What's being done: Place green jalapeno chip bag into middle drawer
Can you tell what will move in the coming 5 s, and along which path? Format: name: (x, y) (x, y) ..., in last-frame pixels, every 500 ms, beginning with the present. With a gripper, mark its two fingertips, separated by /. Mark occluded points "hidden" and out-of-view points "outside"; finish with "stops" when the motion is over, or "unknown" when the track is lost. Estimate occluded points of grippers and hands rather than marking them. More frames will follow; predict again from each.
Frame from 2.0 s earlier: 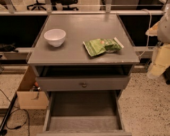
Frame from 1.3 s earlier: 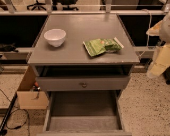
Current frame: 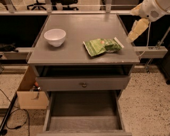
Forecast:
green jalapeno chip bag: (103, 47) (103, 47) (103, 47) (103, 47) (103, 47) (103, 47) (102, 47) (102, 47) (101, 48) (104, 48) (110, 49)
robot gripper with yellow fingers: (130, 12)/(128, 41) (128, 14)/(126, 42) (122, 17)/(120, 45) (118, 22)/(116, 49) (114, 28)/(113, 54) (110, 35)/(110, 57) (108, 40)/(108, 53) (108, 41)/(108, 50) (108, 42)/(109, 48) (112, 42)/(112, 48) (118, 40)/(120, 46)

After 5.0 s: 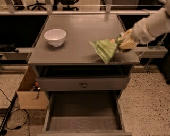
green jalapeno chip bag: (110, 49) (122, 57) (126, 60) (119, 69) (110, 89) (103, 95) (94, 103) (89, 109) (88, 113) (90, 112) (93, 105)
robot gripper with yellow fingers: (118, 40)/(120, 46) (133, 48)/(134, 55) (138, 50)/(138, 58) (131, 61)/(131, 68) (123, 82)/(122, 90) (115, 89)/(115, 96) (105, 99)/(104, 105) (99, 105)/(98, 112) (98, 108)/(96, 115) (99, 107)/(98, 113) (100, 101)/(99, 107)

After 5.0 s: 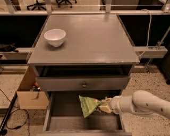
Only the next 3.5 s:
green jalapeno chip bag: (93, 105) (91, 106) (89, 108) (88, 111) (87, 115) (88, 115) (87, 116) (87, 118)
robot gripper with yellow fingers: (100, 101)/(99, 107) (99, 102)/(97, 107) (97, 104)/(95, 109) (95, 107)/(93, 111) (93, 112)/(92, 115) (93, 112)/(92, 116) (93, 112)/(92, 116) (97, 108)/(89, 123)

